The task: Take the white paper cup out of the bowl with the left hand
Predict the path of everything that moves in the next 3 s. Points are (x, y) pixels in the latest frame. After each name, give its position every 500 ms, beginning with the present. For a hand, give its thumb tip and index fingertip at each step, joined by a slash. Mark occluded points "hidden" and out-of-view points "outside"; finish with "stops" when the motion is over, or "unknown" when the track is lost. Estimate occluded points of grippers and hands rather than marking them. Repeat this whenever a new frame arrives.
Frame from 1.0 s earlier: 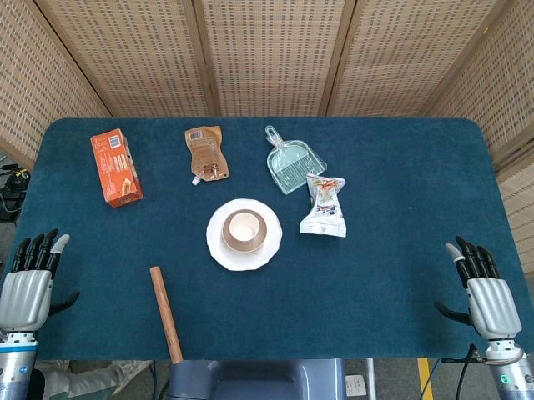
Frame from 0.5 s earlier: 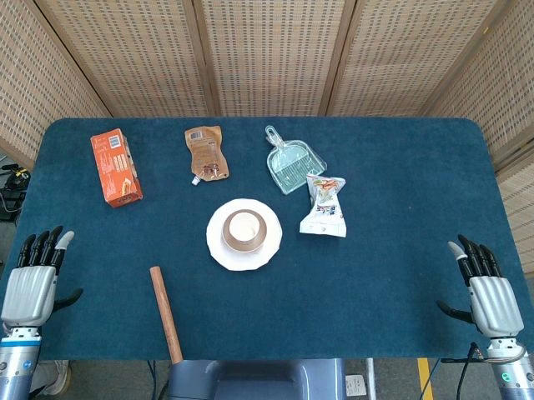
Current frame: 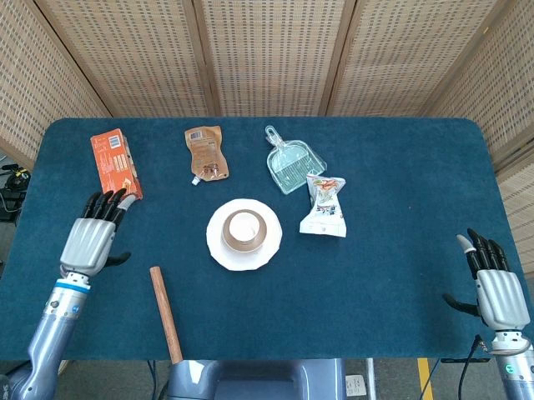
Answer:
white paper cup: (244, 227) (244, 227) (245, 227) (240, 217) (185, 212) (170, 228) (166, 227)
left hand: (130, 254)/(134, 196) (197, 238)/(215, 189) (237, 242)/(255, 204) (231, 227)/(247, 194) (175, 226)/(190, 190) (160, 243)/(173, 205) (149, 247)/(160, 193)
right hand: (443, 295)/(457, 236) (452, 290)/(470, 232) (460, 288)/(481, 230) (460, 288)/(481, 230) (460, 288)/(481, 230) (455, 289)/(474, 232) (451, 291)/(469, 233)

